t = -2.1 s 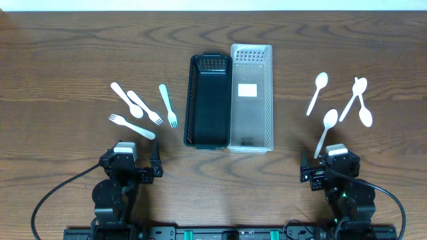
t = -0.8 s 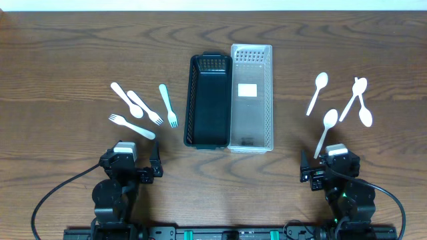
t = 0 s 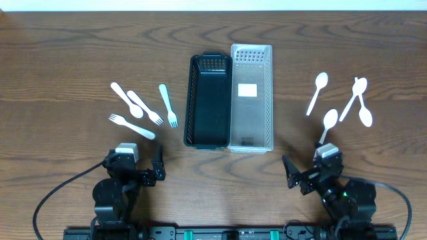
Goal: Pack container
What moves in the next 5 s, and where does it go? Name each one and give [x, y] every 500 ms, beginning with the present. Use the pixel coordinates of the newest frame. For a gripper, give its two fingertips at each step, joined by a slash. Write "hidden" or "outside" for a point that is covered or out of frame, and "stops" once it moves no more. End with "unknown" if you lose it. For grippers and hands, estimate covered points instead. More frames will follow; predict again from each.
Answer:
white plastic spoon: [326, 133] [326, 133] [326, 133] [326, 132] [325, 131] [326, 131] [311, 97] [270, 94] [245, 108] [239, 111] [239, 111]
robot's left gripper: [129, 144]/[162, 148] [128, 135]/[161, 132] [129, 122]/[162, 120] [121, 126]/[155, 125] stops
robot's right gripper: [284, 157]/[314, 144] [291, 123]/[321, 121] [308, 97]/[336, 103] [322, 117]/[339, 125] [320, 127]/[332, 133] [325, 129]/[325, 129] [321, 87]/[322, 87] [263, 87]/[263, 87] [247, 86]/[263, 90] [322, 80]/[336, 89] [317, 88]/[328, 96]

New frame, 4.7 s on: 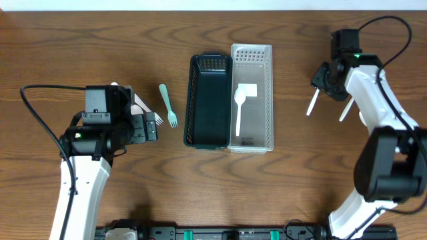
white plastic spoon: [317, 93] [317, 93] [321, 95] [314, 76] [271, 78] [252, 105] [252, 110] stops
white plastic spoon: [362, 103] [362, 103] hidden hidden [362, 103] [362, 103] [362, 103] [362, 103] [362, 103] [360, 104] [349, 96]
robot's right gripper: [318, 84]/[330, 92] [316, 91]/[327, 99] [319, 94]/[323, 97] [318, 100]/[319, 100] [264, 70]/[265, 70] [244, 89]/[262, 90] [345, 75]/[368, 85] [360, 98]/[380, 104] [356, 101]/[372, 105] [358, 105]/[362, 106] [350, 93]/[351, 93]

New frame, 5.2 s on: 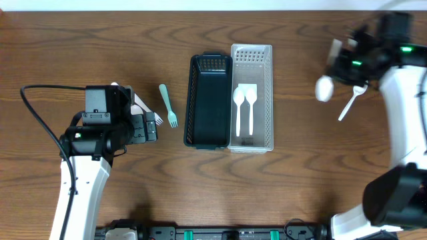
white plastic spoon: [330, 71] [249, 88] [240, 102] [236, 107] stops
white plastic spoon: [354, 99] [354, 99] [354, 99] [354, 99] [354, 99] [355, 100] [345, 94] [287, 98] [241, 101] stops
robot's left gripper: [121, 126]/[155, 125] [121, 126]/[155, 125] [121, 126]/[155, 125] [121, 126]/[155, 125] [121, 126]/[155, 125] [121, 126]/[155, 125] [121, 126]/[155, 125] [121, 125]/[155, 124] [121, 123]/[155, 122] [114, 129]/[148, 118] [115, 140]/[136, 119]
robot's right gripper: [315, 71]/[316, 71] [236, 94]/[245, 95] [293, 59]/[312, 65] [353, 101]/[365, 111] [348, 96]/[360, 107] [352, 100]/[356, 104] [339, 91]/[339, 91] [258, 82]/[259, 82] [245, 88]/[261, 89] [364, 68]/[390, 87] [374, 89]/[395, 109]

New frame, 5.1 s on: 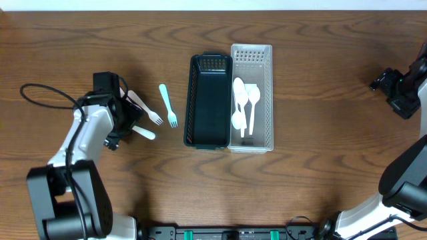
white plastic fork: [132, 127] [132, 127] [132, 130] [133, 138] [159, 95] [172, 94] [154, 114] [149, 119] [149, 121] [153, 123] [188, 87]
robot's left gripper: [117, 140]/[135, 118] [126, 138]/[138, 118] [130, 132]/[135, 126] [134, 140]/[136, 139] [173, 90]/[173, 90] [183, 95]/[184, 95] [140, 101]/[150, 104] [145, 112]/[155, 118] [150, 117]/[155, 119] [149, 123]/[150, 124] [198, 84]/[200, 84]

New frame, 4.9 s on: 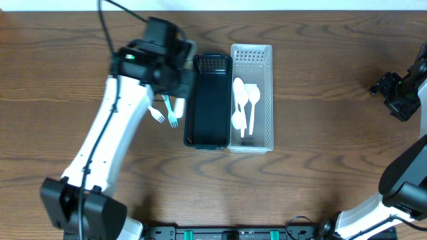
white plastic fork: [185, 84] [211, 109] [212, 111] stops
white spoon with wide handle: hidden [127, 101] [127, 101] [127, 101] [127, 101] [127, 101] [125, 102] [151, 104] [177, 106] [203, 107] [203, 107]
robot's left gripper: [188, 84]/[190, 85] [206, 98]/[214, 100] [143, 78]/[159, 74] [107, 97]/[117, 86] [120, 103]/[131, 94] [123, 106]/[133, 99] [128, 104]/[129, 103] [138, 105]/[140, 104] [205, 94]/[207, 95] [192, 91]/[210, 94] [124, 92]/[137, 80]

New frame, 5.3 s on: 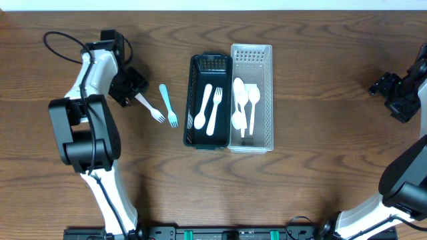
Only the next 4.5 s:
white plastic fork: [147, 105] [149, 101] [151, 96] [153, 91] [187, 98] [200, 105] stops
mint green plastic fork: [168, 106] [168, 106] [168, 106] [168, 106] [168, 106] [168, 106] [168, 106] [168, 106] [168, 106] [167, 95]
robot's left gripper: [132, 103]/[145, 93] [146, 109]/[158, 101] [151, 108]/[153, 106] [156, 88]/[158, 87] [203, 84]/[205, 84] [194, 83]/[212, 86] [148, 87]/[164, 86] [159, 103]/[173, 101] [165, 105]/[172, 104] [166, 100]/[169, 100]

